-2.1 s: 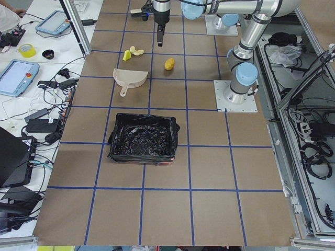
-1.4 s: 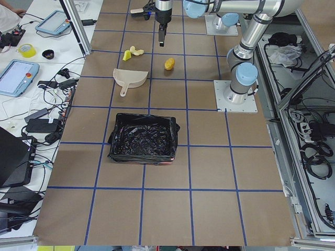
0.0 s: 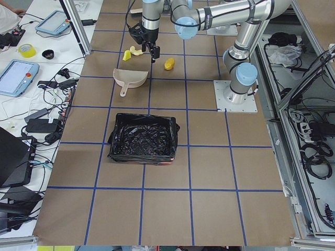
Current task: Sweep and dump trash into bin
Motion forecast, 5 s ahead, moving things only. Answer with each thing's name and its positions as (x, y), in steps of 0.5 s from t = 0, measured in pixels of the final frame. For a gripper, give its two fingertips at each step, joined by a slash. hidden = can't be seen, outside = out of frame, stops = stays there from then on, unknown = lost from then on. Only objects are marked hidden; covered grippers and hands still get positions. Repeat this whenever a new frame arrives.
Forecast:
beige dustpan: (130, 79) (130, 79) (130, 79) (130, 79) (130, 79) (129, 79) (129, 78) (128, 75) (127, 72) (126, 68) (126, 68)
beige hand brush with black bristles: (143, 11) (143, 11) (143, 11) (143, 11) (143, 11) (143, 11) (143, 11) (141, 19) (140, 27) (138, 35) (138, 41)
robot's left gripper: (152, 63)/(143, 53) (145, 70)/(132, 63) (137, 77)/(124, 72) (134, 87)/(120, 83) (131, 91)/(117, 87) (129, 93)/(116, 89) (126, 93)/(120, 92) (125, 89)/(120, 87) (123, 83)/(118, 82) stops
robot's right gripper: outside outside (159, 4)/outside (158, 8)/(155, 2) (157, 10)/(154, 5) (157, 9)/(155, 6) (156, 8)/(155, 6) (155, 6)/(155, 4) (153, 19)/(153, 16) (151, 36)/(152, 34) (152, 48)/(153, 46)

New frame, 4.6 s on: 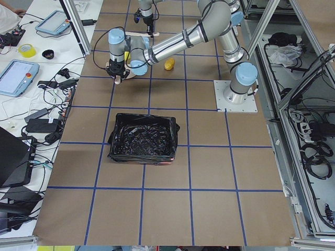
beige dustpan: (126, 68) (126, 68) (127, 67) (127, 67) (127, 67) (127, 67) (127, 67) (127, 67) (128, 67) (132, 68) (140, 72)
beige hand brush with black bristles: (138, 36) (138, 42) (138, 47) (138, 51) (136, 48) (139, 47) (142, 46) (143, 46) (142, 48) (148, 45) (162, 40)
yellow sponge piece: (127, 55) (126, 58) (126, 60) (126, 63) (126, 65) (126, 66) (127, 66) (127, 66) (127, 66) (130, 67) (138, 71)
robot's left gripper: (121, 82)/(116, 81) (121, 81)/(116, 80) (122, 80)/(117, 80) (122, 80)/(117, 80) (122, 80)/(117, 80) (122, 80)/(117, 79) (122, 80)/(117, 79) (122, 80)/(118, 79) (123, 80)/(118, 80) (125, 81)/(120, 79) (133, 84)/(128, 83)
robot's right gripper: (152, 38)/(152, 35) (152, 49)/(153, 47) (153, 57)/(153, 55) (154, 65)/(154, 63) (153, 61)/(153, 59) (155, 49)/(156, 47) (157, 41)/(158, 38) (157, 53)/(158, 50) (156, 59)/(157, 57) (160, 49)/(160, 47) (176, 36)/(177, 33)

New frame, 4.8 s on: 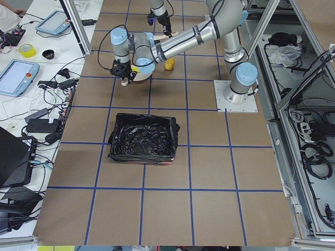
beige dustpan: (137, 71) (146, 74) (155, 77) (162, 80) (161, 80) (161, 79) (161, 79) (161, 77) (155, 67) (151, 72) (149, 89)
beige hand brush with black bristles: (159, 38) (167, 44) (174, 50) (180, 56) (177, 57) (170, 53) (163, 48) (156, 42) (143, 20) (141, 11) (140, 10)
yellow sponge piece: (135, 70) (144, 73) (154, 76) (162, 79) (163, 79) (162, 79) (161, 79) (160, 78) (150, 67) (144, 72) (140, 88)
curved pale croissant: hidden hidden hidden (169, 78) (169, 78) (168, 78) (167, 78) (166, 76) (159, 65) (154, 70) (152, 88)
oval orange bread roll: (170, 64) (170, 64) (170, 64) (169, 64) (169, 65) hidden hidden hidden (151, 59) (145, 63) (142, 79)
robot's left gripper: (129, 83)/(124, 82) (143, 85)/(138, 83) (154, 89)/(149, 88) (154, 94)/(149, 92) (154, 94)/(150, 92) (154, 93)/(150, 92) (155, 93)/(150, 92) (155, 91)/(150, 89) (147, 81)/(142, 79) (137, 86)/(132, 83) (132, 106)/(127, 103)
robot's right gripper: (170, 39)/(171, 36) (186, 35)/(187, 32) (195, 47)/(197, 44) (194, 59)/(195, 57) (191, 63)/(192, 61) (183, 72)/(184, 70) (179, 71)/(180, 69) (170, 46)/(172, 44) (158, 23)/(158, 21) (154, 11)/(154, 9) (153, 10)/(153, 8)

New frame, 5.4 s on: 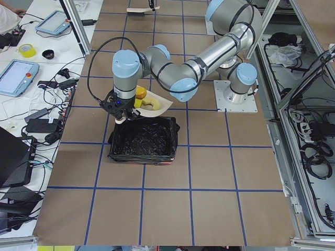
beige dustpan: (148, 104) (141, 118) (134, 132) (128, 137) (124, 133) (119, 129) (117, 124) (117, 122) (120, 125) (122, 126) (125, 126)
yellow sponge piece: (137, 103) (131, 115) (125, 127) (121, 130) (120, 126) (120, 122) (125, 121) (129, 121) (132, 124) (134, 125) (135, 126)
curved pale croissant: (151, 103) (144, 118) (138, 132) (139, 141) (147, 144) (155, 147) stops
oval orange bread roll: (140, 93) (136, 105) (133, 117) (138, 126) (152, 132) (166, 138) stops
robot's left gripper: (127, 121)/(122, 117) (119, 140)/(114, 135) (107, 151)/(103, 145) (96, 142)/(94, 135) (91, 134)/(90, 126) (91, 122)/(91, 115) (94, 107)/(96, 100) (99, 101)/(103, 94) (103, 102)/(107, 95) (112, 103)/(116, 97) (116, 101)/(120, 95)
robot's right gripper: (153, 11)/(153, 9) (151, 10)/(151, 6) (147, 3)/outside outside outside outside outside outside outside stops

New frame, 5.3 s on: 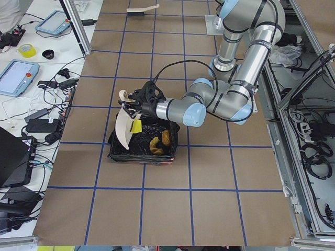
beige dustpan: (126, 126) (132, 120) (137, 115) (141, 107) (142, 90) (142, 74) (137, 71) (130, 73) (125, 74) stops
robot's left gripper: (119, 102)/(123, 96) (123, 104)/(127, 98) (123, 102)/(127, 96) (117, 96)/(117, 89) (117, 87)/(114, 81) (125, 80)/(120, 76) (126, 80)/(121, 78) (125, 87)/(120, 85) stops

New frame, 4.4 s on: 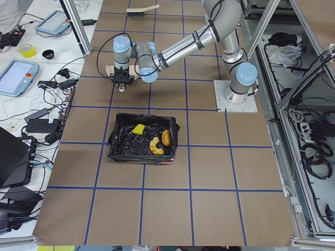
beige dustpan: (122, 75) (124, 75) (125, 75) (126, 75) (127, 76) (127, 77) (127, 77) stops

